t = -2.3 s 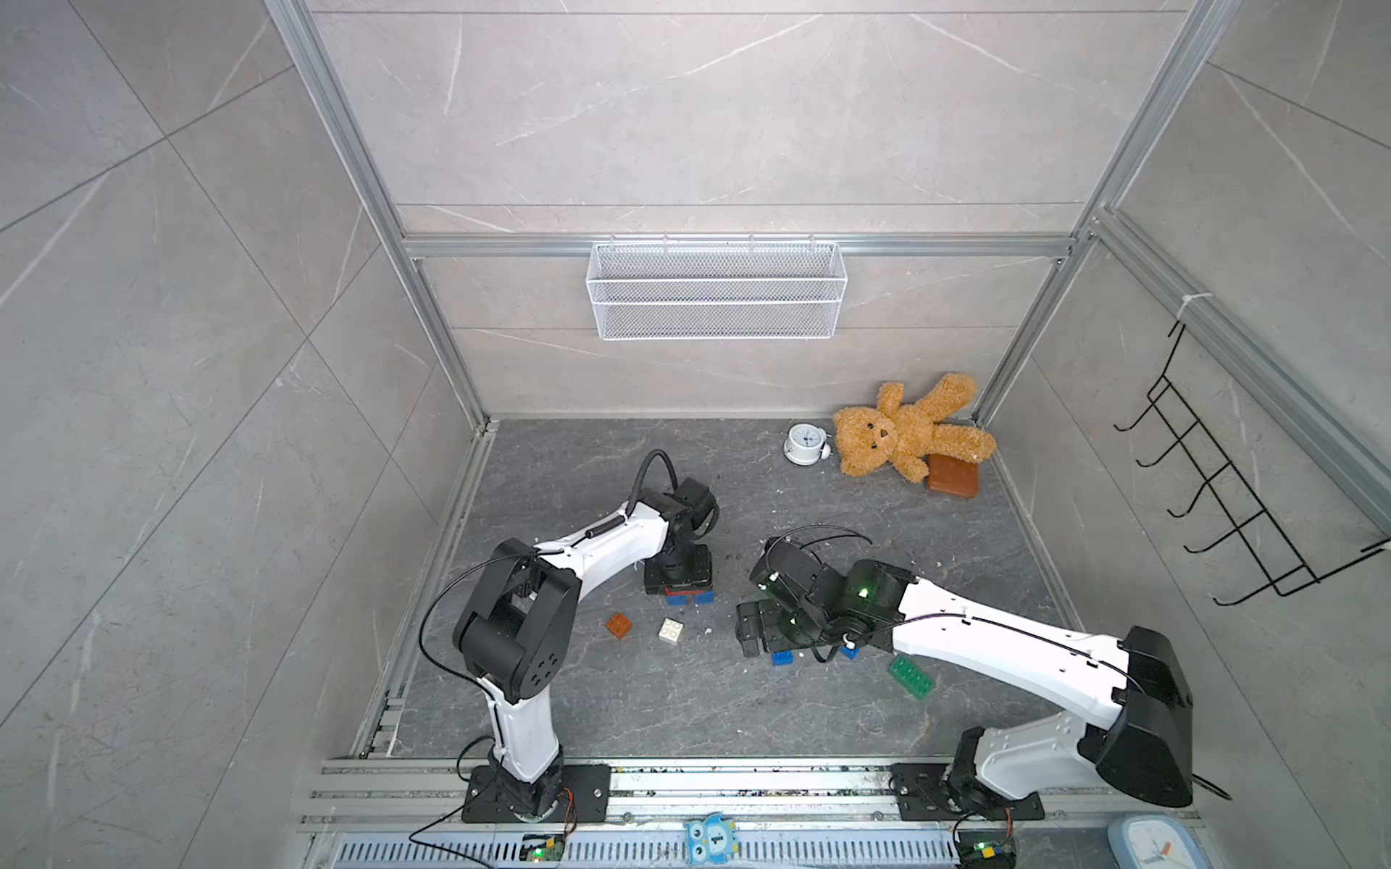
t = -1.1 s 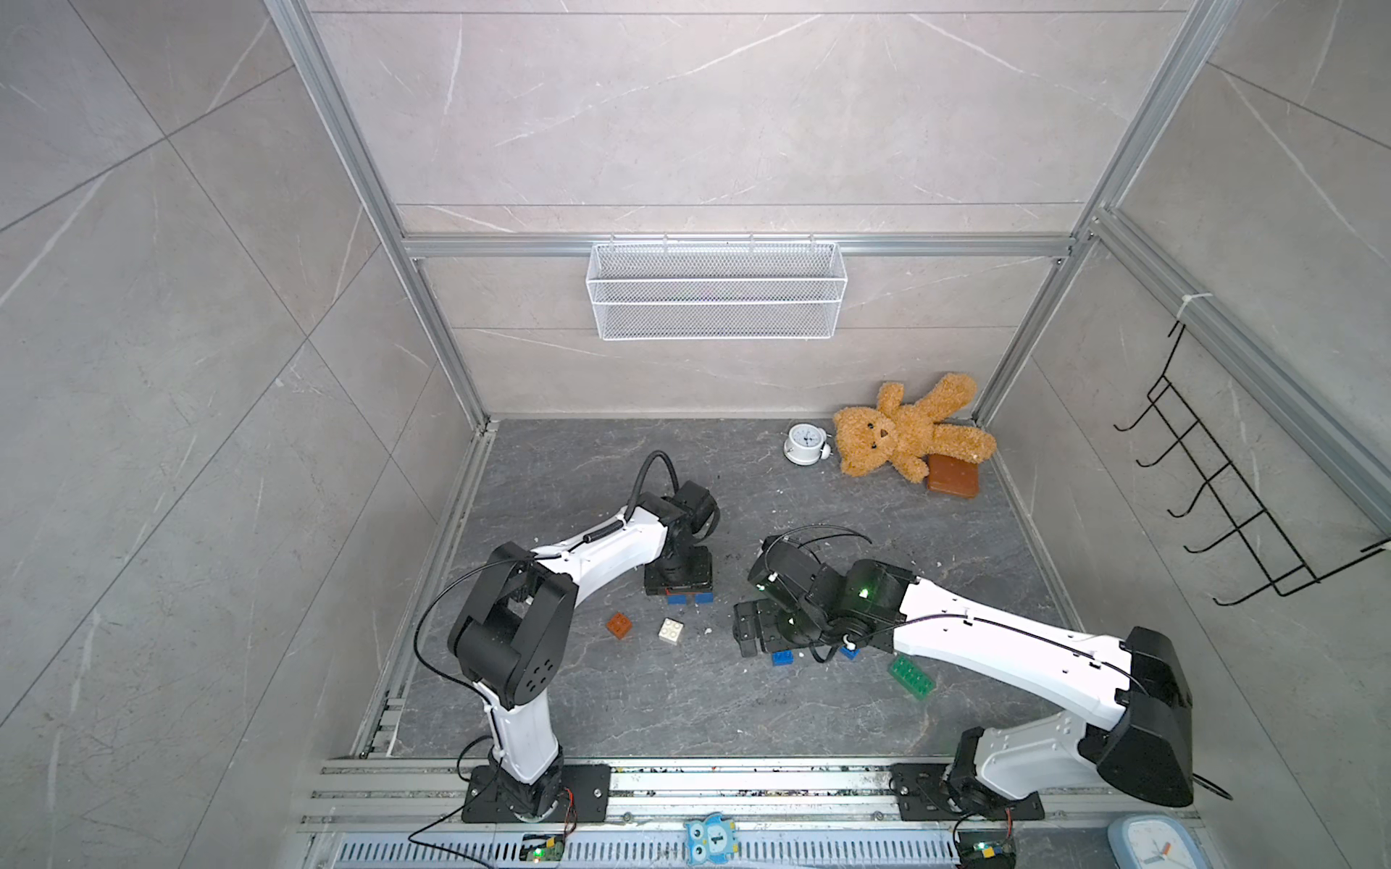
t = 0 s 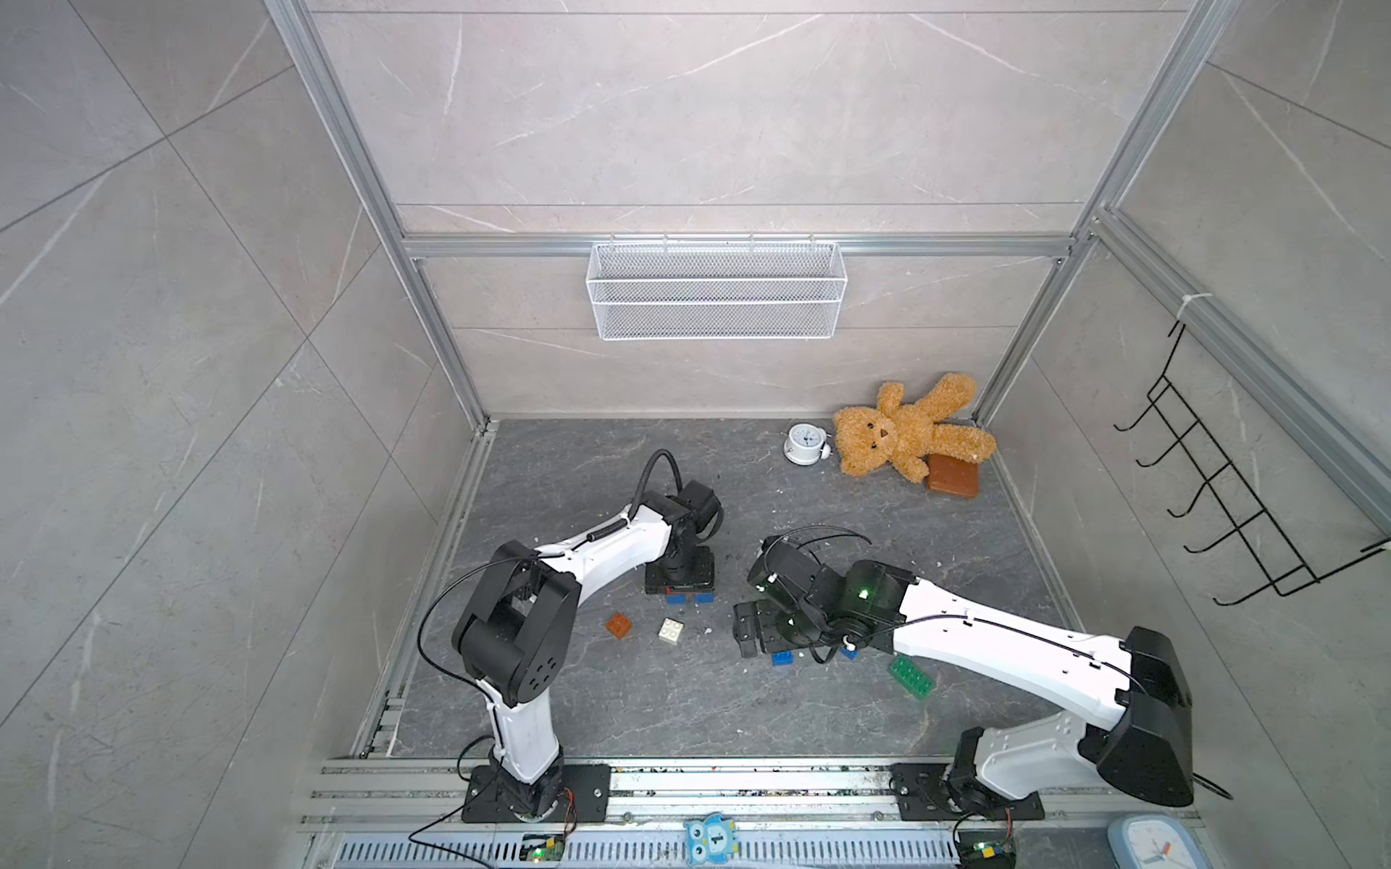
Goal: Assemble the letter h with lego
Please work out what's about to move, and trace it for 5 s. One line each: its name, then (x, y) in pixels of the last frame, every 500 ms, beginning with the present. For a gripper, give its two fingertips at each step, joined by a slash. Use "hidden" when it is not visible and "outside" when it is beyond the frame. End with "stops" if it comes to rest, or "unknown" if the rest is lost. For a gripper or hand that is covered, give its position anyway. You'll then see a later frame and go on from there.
robot's left gripper: (666, 592)/(702, 591) (654, 590)/(703, 589) (642, 588)/(696, 589) (636, 574)/(691, 567) (632, 593)/(685, 580) (631, 596)/(682, 582) (637, 600)/(687, 585) (630, 593)/(681, 580) (618, 552)/(672, 538) (565, 606)/(618, 579) (546, 611)/(602, 584)
robot's right gripper: (735, 633)/(793, 624) (736, 633)/(793, 623) (734, 629)/(792, 619) (732, 627)/(790, 618) (729, 632)/(787, 621) (729, 633)/(786, 622) (730, 636)/(788, 625) (731, 638)/(789, 628) (733, 647)/(788, 639) (631, 647)/(685, 638) (632, 646)/(676, 648)

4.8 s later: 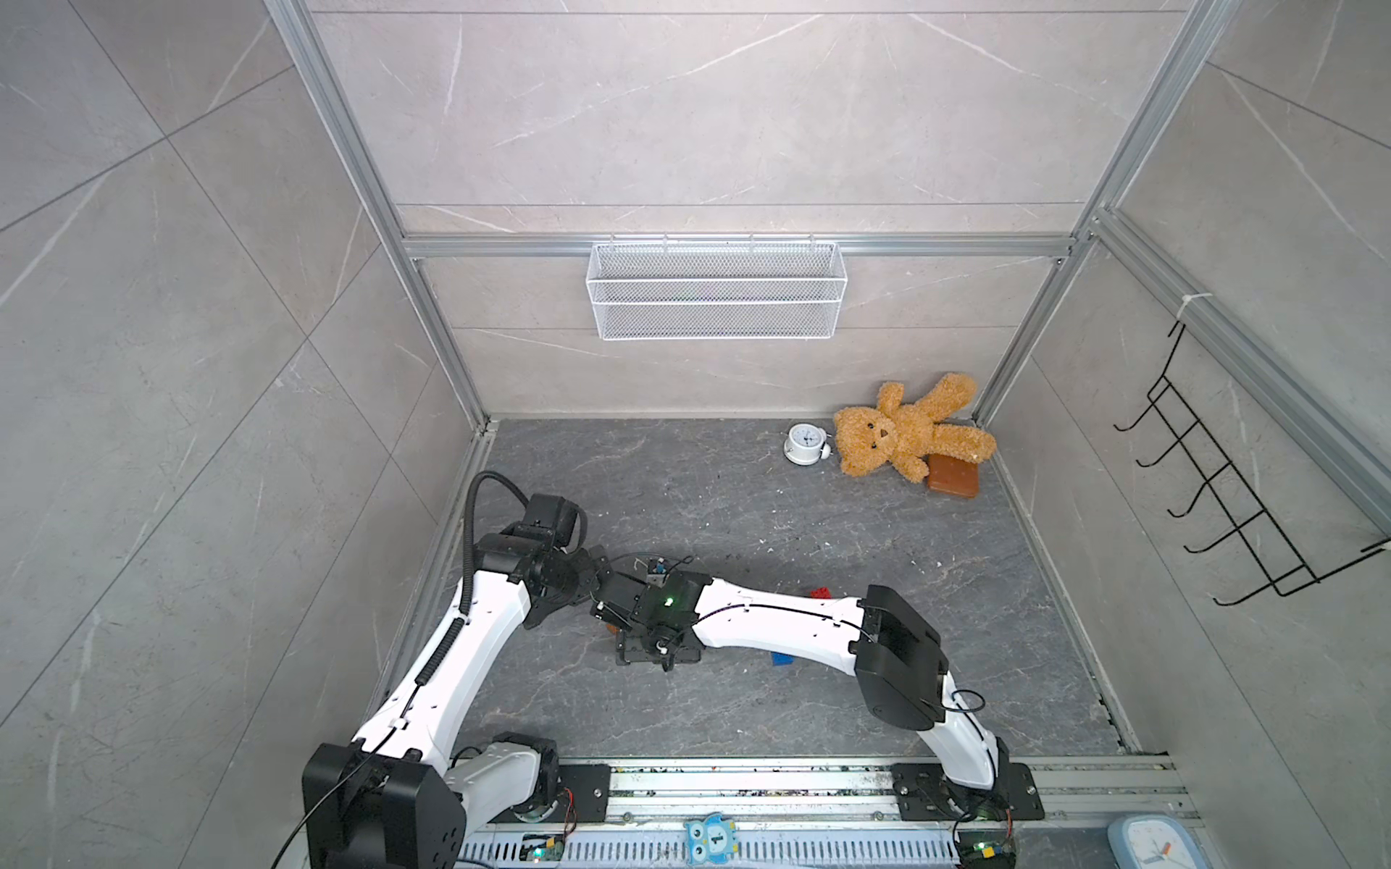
robot's left gripper: (550, 607)/(605, 579) (544, 620)/(599, 594) (544, 620)/(600, 595) (545, 620)/(601, 595) (543, 626)/(600, 602) (544, 628)/(600, 605) (540, 624)/(597, 600) (527, 625)/(584, 598) stops
robot's right gripper: (628, 647)/(675, 646) (642, 634)/(682, 639) (649, 625)/(683, 630) (652, 625)/(683, 630) (654, 630)/(681, 635) (662, 631)/(683, 634) (669, 639)/(689, 639) (627, 585)/(647, 583) (639, 581)/(658, 577) stops

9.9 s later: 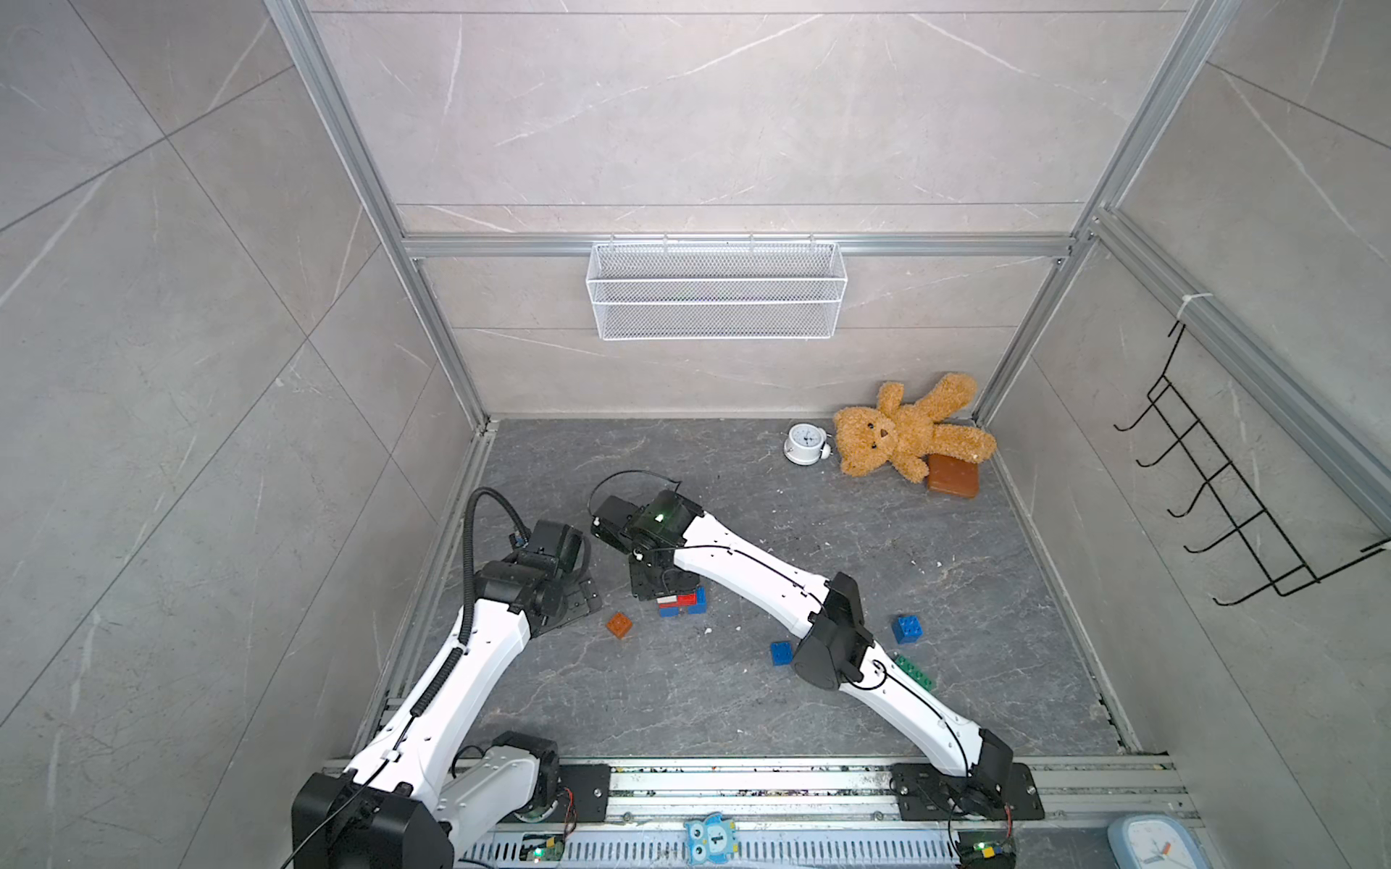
orange lego brick: (619, 626) (619, 626) (619, 626) (619, 626) (619, 626) (619, 626) (617, 628) (615, 630) (633, 613) (656, 593) (665, 588)
robot's left gripper: (524, 625)/(581, 599) (536, 627)/(593, 603) (572, 646)/(624, 620) (585, 656)/(625, 617) (591, 657)/(626, 617) (596, 650)/(628, 610) (602, 646)/(627, 614) (604, 638)/(620, 620) (599, 613)/(613, 603) (643, 579)/(659, 573) (662, 589)/(679, 585)
robot's right gripper: (654, 590)/(679, 586) (647, 573)/(695, 566) (682, 547)/(747, 540) (693, 554)/(757, 546) (699, 556)/(764, 545) (693, 558)/(757, 544) (695, 566)/(757, 548) (694, 570)/(756, 551) (716, 578)/(776, 562) (731, 582)/(790, 571) (737, 586)/(796, 575)

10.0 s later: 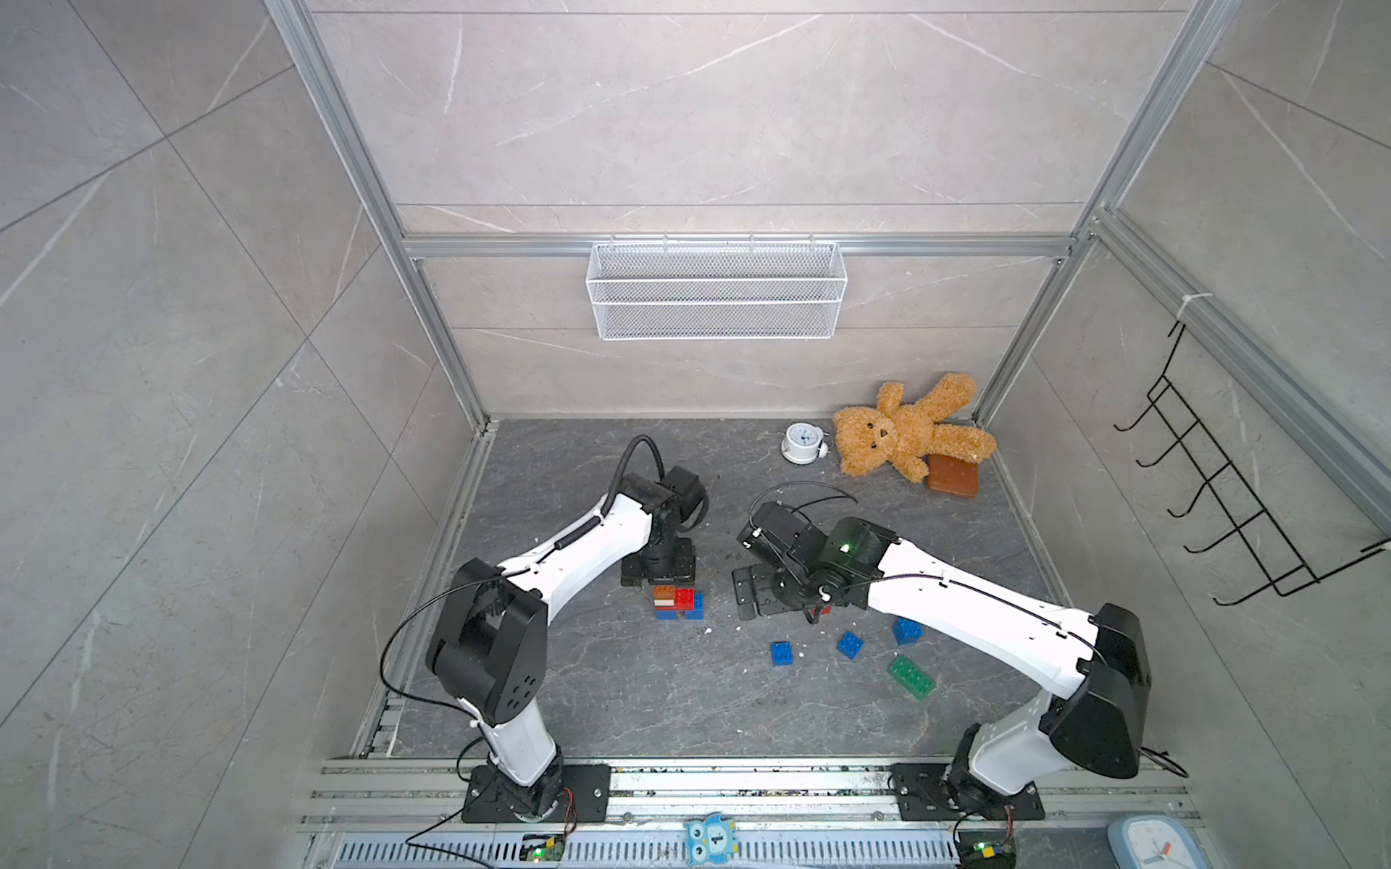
orange lego brick: (665, 591) hidden hidden hidden (652, 574) (638, 578) (647, 581) stops
robot's left gripper: (643, 583)/(682, 583) (628, 608)/(676, 604) (647, 594)/(677, 590) (653, 592)/(670, 590) (656, 575)/(673, 574) (637, 581)/(654, 579) (649, 588)/(665, 586) (649, 596)/(666, 593) (643, 600)/(672, 594) (617, 552)/(664, 547) (588, 573)/(642, 566)
robot's right gripper: (740, 598)/(798, 587) (741, 594)/(800, 584) (740, 592)/(799, 582) (740, 593)/(799, 581) (744, 595)/(804, 585) (752, 588)/(814, 585) (758, 608)/(821, 605) (758, 617)/(821, 613) (759, 621)/(822, 617) (787, 608)/(850, 611) (826, 628)/(888, 640)

